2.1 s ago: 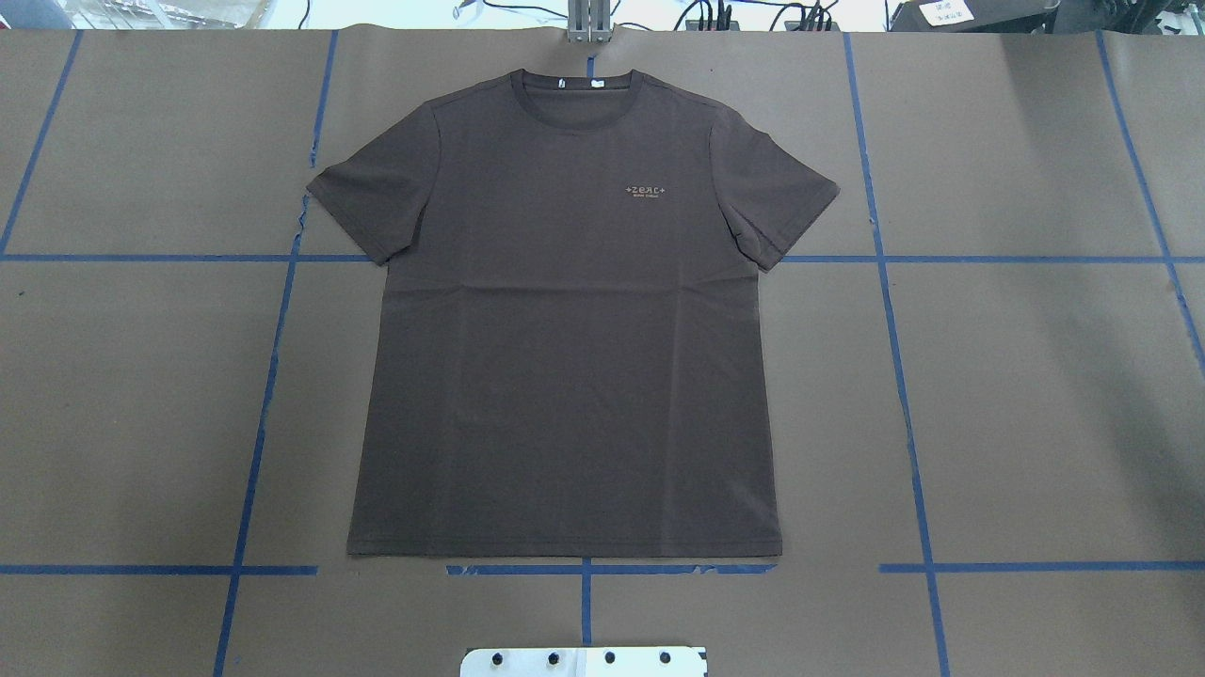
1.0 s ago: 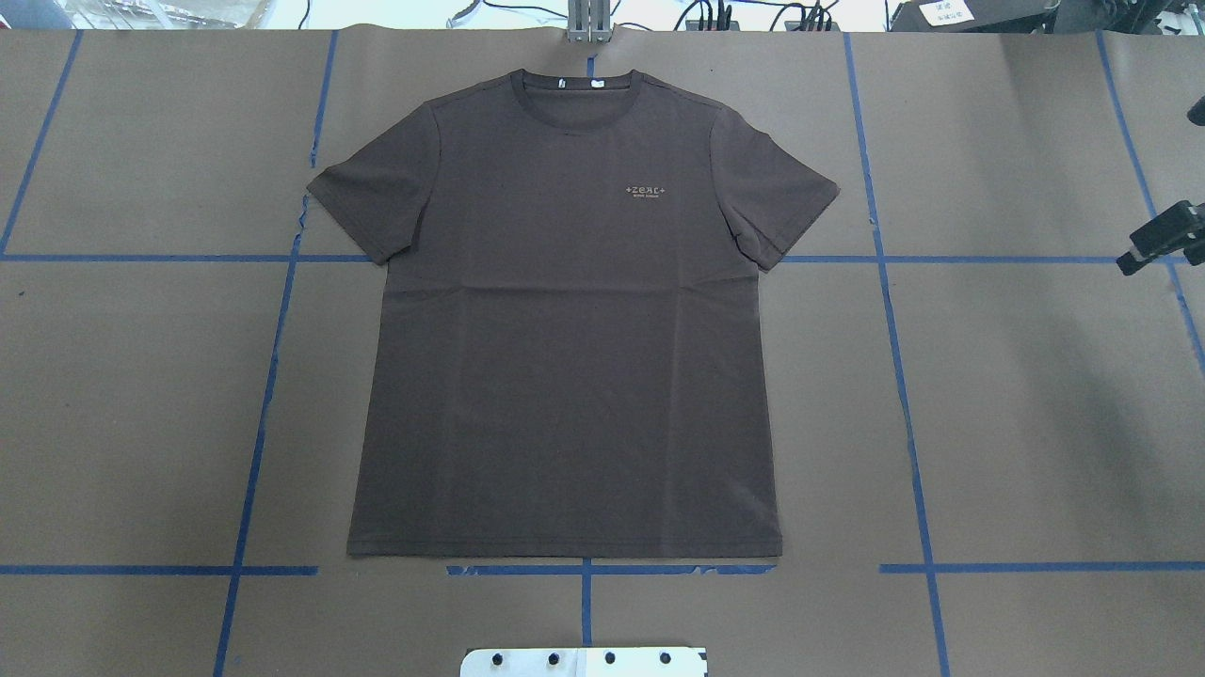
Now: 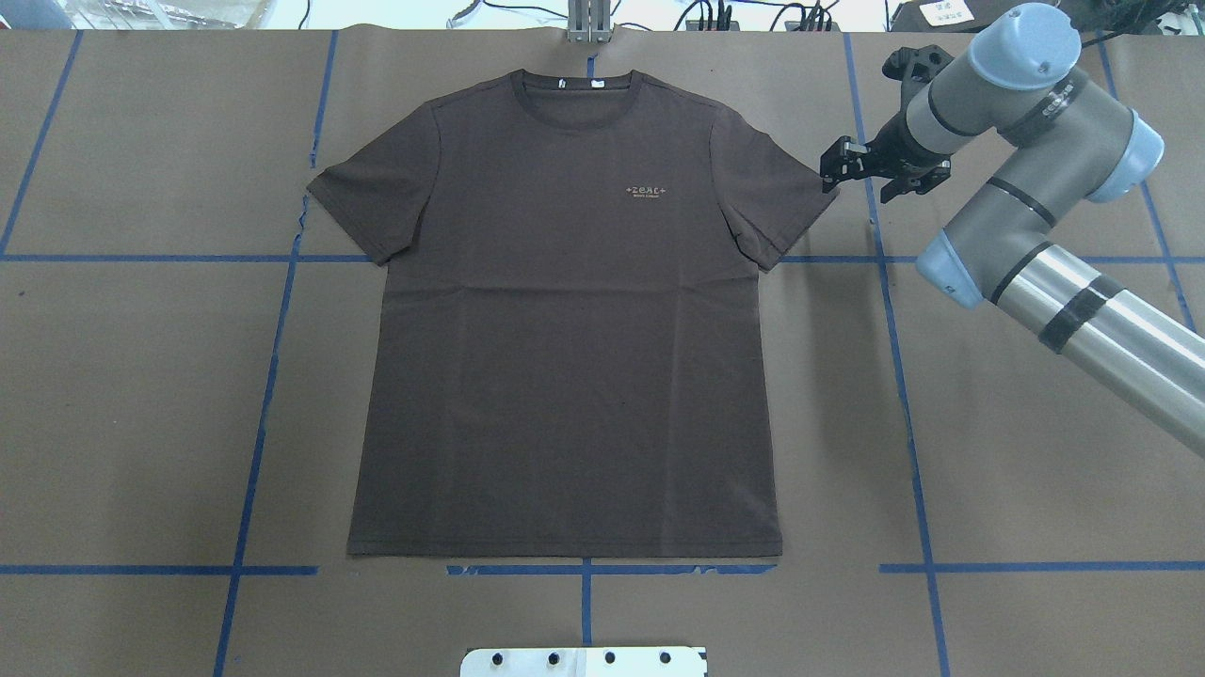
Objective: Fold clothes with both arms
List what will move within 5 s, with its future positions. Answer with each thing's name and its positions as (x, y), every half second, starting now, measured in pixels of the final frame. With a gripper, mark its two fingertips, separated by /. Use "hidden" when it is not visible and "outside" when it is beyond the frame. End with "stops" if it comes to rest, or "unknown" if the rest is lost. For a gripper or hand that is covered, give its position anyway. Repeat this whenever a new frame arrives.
robot's left gripper: outside outside outside outside outside outside outside outside (207, 205)/(279, 198) (279, 194)/(334, 187) (293, 186)/(336, 180)
robot's right gripper: (829, 190)/(882, 199) (807, 188)/(848, 195) (810, 190)/(847, 195) (822, 191)/(827, 191) (780, 187)/(781, 187) (697, 179)/(698, 179) (672, 164)/(676, 166) (661, 166)/(705, 180) (721, 196)/(783, 217) (800, 228)/(862, 250) (806, 230)/(868, 253)

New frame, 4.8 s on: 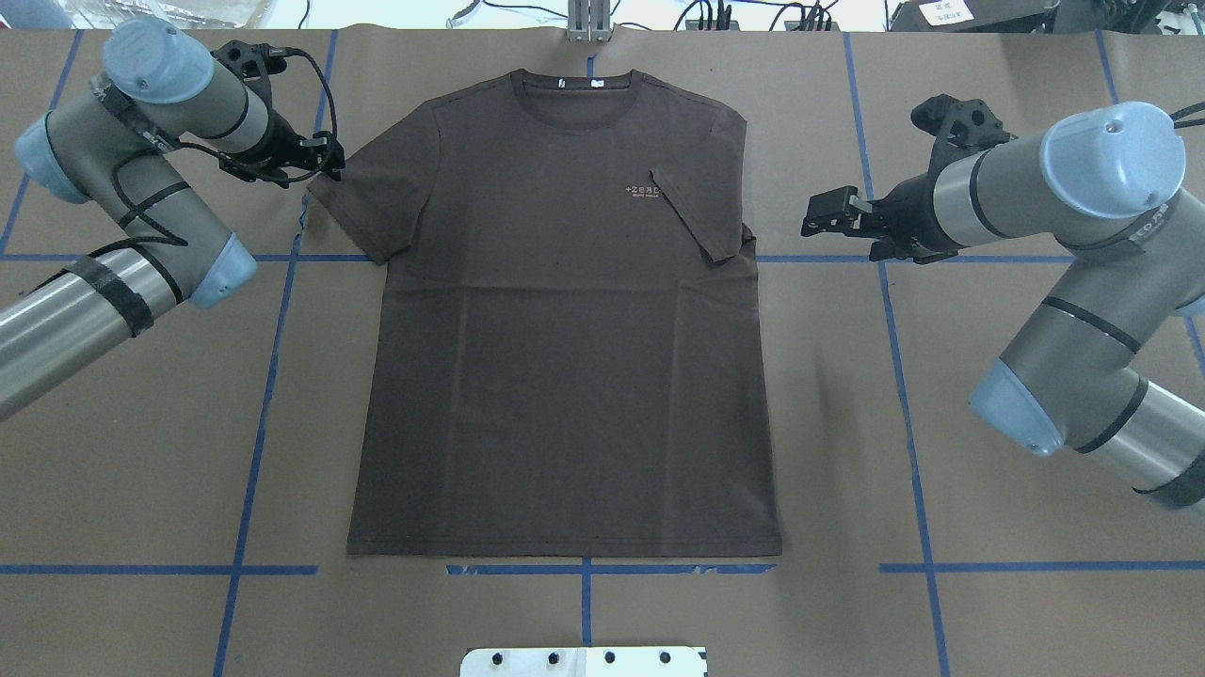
robot's left gripper: (288, 186)/(337, 179) (297, 186)/(336, 180) (309, 187)/(333, 183) (334, 177)/(335, 177) (395, 155)/(397, 155) (459, 153)/(460, 153) (462, 143)/(464, 143) (458, 172)/(484, 163) (417, 244)/(459, 229) (380, 274)/(425, 257) (379, 277)/(425, 258)
robot's right gripper: (806, 230)/(869, 253) (804, 230)/(866, 252) (802, 231)/(865, 253) (802, 231)/(864, 253) (802, 230)/(864, 253) (802, 231)/(865, 253) (802, 232)/(865, 254) (782, 239)/(844, 268) (707, 362)/(769, 401) (732, 468)/(790, 510) (746, 517)/(794, 555)

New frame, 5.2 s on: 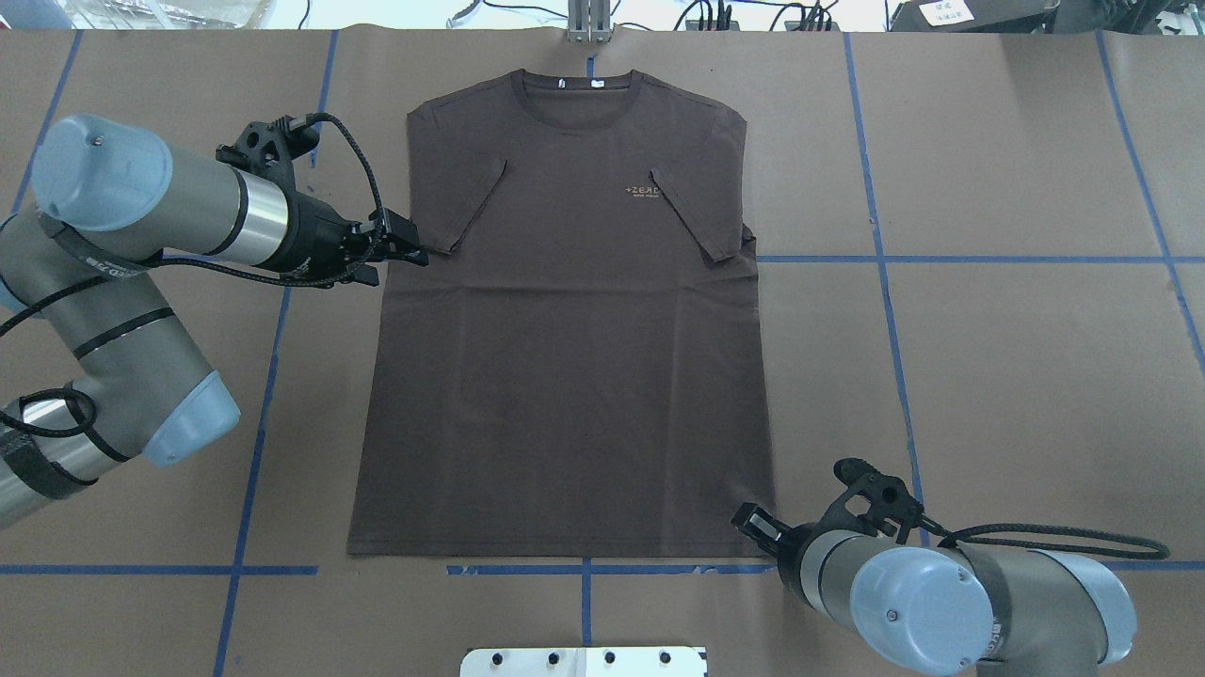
dark brown T-shirt: (570, 323) (570, 323) (570, 323) (570, 323) (570, 323) (570, 323) (570, 323) (570, 323) (573, 332) (579, 358) (583, 385)
robot's left gripper: (379, 277)/(425, 259) (377, 278)/(423, 260) (367, 277)/(414, 257) (335, 405)/(389, 377) (341, 534)/(396, 504) (339, 566)/(388, 538) (339, 565)/(381, 542) (353, 557)/(369, 548) (366, 548)/(368, 547) (372, 606)/(374, 606) (372, 627)/(374, 627)
robot's right gripper: (749, 525)/(797, 562) (758, 535)/(794, 562) (769, 550)/(770, 551) (766, 547)/(767, 548) (769, 547)/(770, 548) (770, 547)/(771, 548) (770, 547)/(771, 548) (770, 546)/(771, 547) (770, 547)/(772, 547) (798, 585)/(799, 586) (822, 562)/(824, 563)

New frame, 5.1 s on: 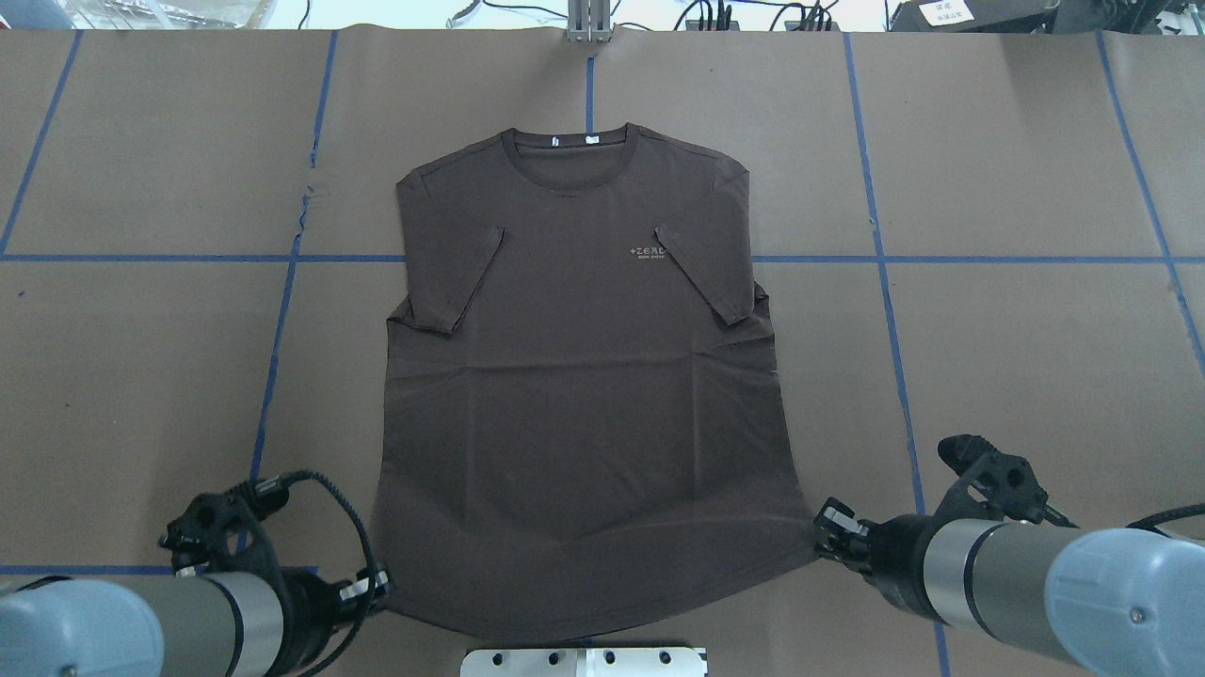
dark brown T-shirt: (584, 389) (584, 328) (579, 281) (576, 266) (573, 257) stops
robot's left gripper: (377, 601)/(379, 600) (412, 392)/(413, 391) (387, 244)/(388, 244) (386, 196)/(388, 195) (377, 193)/(378, 193) (386, 187)/(387, 187) (381, 186)/(402, 177) (380, 195)/(408, 180) stops
robot's right gripper: (821, 546)/(822, 547) (779, 398)/(780, 398) (757, 227)/(758, 228) (738, 172)/(739, 173) (744, 158)/(745, 159) (744, 157)/(745, 157) (728, 158)/(743, 167) (744, 243)/(773, 263) (747, 307)/(786, 338) (748, 320)/(786, 348) (749, 325)/(783, 350)

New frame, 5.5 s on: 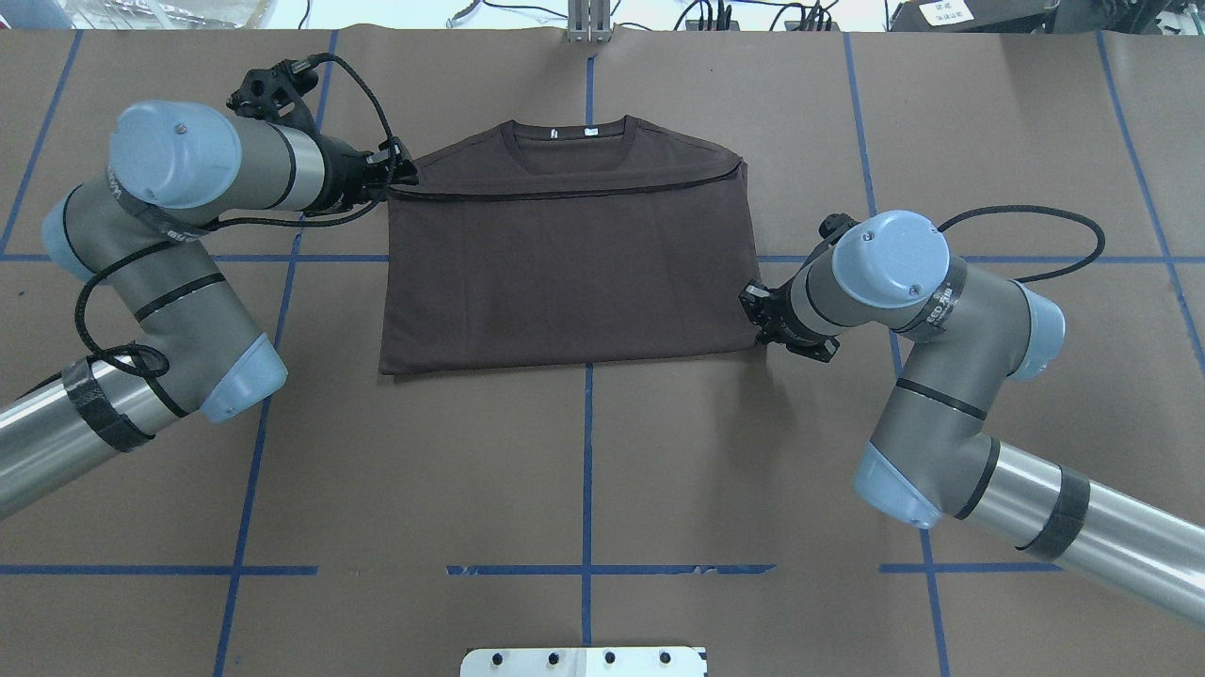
dark brown T-shirt: (574, 254) (640, 348) (672, 418) (700, 484) (700, 485) (700, 485) (700, 485) (698, 484) (672, 466) (604, 414) (558, 336)
robot's left gripper: (386, 193)/(414, 178) (383, 187)/(412, 171) (388, 196)/(422, 173) (403, 279)/(438, 258) (433, 390)/(468, 368) (443, 444)/(479, 423) (442, 462)/(478, 442) (455, 460)/(465, 454) (441, 440)/(443, 439) (408, 287)/(409, 287) (452, 143)/(455, 142)
robot's right gripper: (764, 338)/(765, 338) (800, 475)/(801, 476) outside (786, 611)/(847, 639) (794, 387)/(858, 437) (780, 320)/(838, 371) (778, 318)/(836, 369) (778, 318)/(836, 369) (773, 318)/(832, 369) (741, 311)/(799, 363) (726, 306)/(784, 358)

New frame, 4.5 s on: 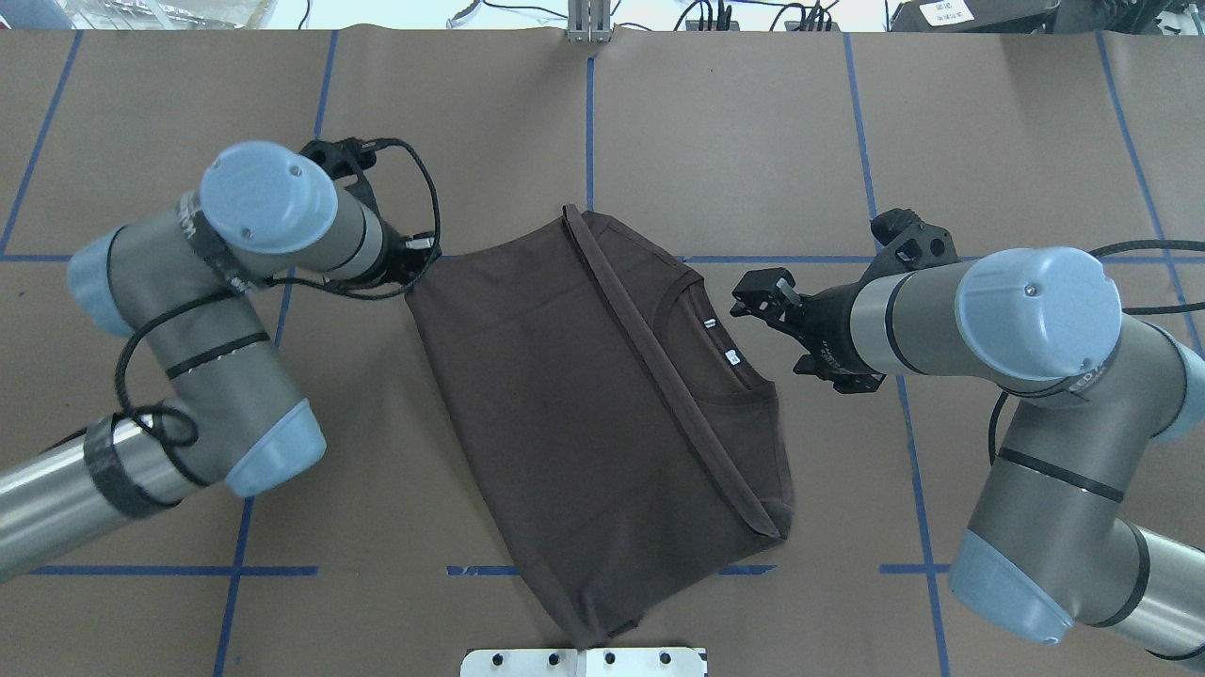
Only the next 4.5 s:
dark brown T-shirt: (601, 412) (556, 333) stops
robot's left gripper: (408, 279)/(409, 278) (454, 140)/(456, 139) (433, 155)/(464, 138) (398, 181)/(430, 163) (386, 189)/(418, 171) stops
robot's right gripper: (740, 311)/(798, 363) (725, 306)/(783, 358) (684, 301)/(741, 350) (625, 369)/(693, 396) (598, 434)/(670, 441) (604, 481)/(676, 478) (648, 486)/(719, 476) (705, 481)/(776, 464) (642, 451)/(707, 473) (630, 462)/(666, 489)

